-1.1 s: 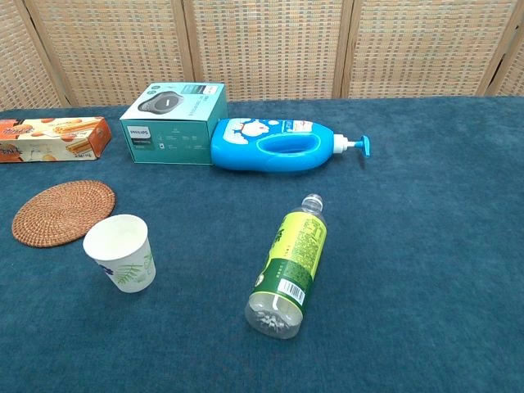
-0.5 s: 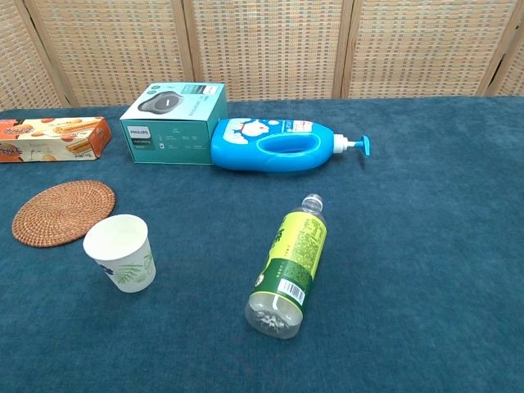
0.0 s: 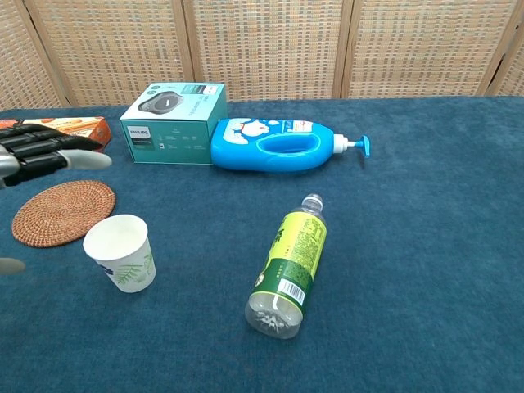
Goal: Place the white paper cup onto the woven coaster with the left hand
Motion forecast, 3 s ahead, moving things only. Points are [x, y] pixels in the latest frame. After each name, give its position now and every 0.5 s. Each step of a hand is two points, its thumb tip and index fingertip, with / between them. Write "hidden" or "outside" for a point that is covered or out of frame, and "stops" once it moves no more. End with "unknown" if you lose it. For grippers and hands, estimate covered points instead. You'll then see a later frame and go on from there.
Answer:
white paper cup: [121, 253] [121, 253] [118, 248] [89, 213] [32, 187] [40, 185] [48, 183]
left robot hand: [23, 266]/[110, 161] [89, 275]/[174, 189] [104, 266]/[158, 217] [79, 228]/[121, 182] [24, 198]/[58, 158] [33, 197]/[66, 151] [38, 196]/[83, 124]

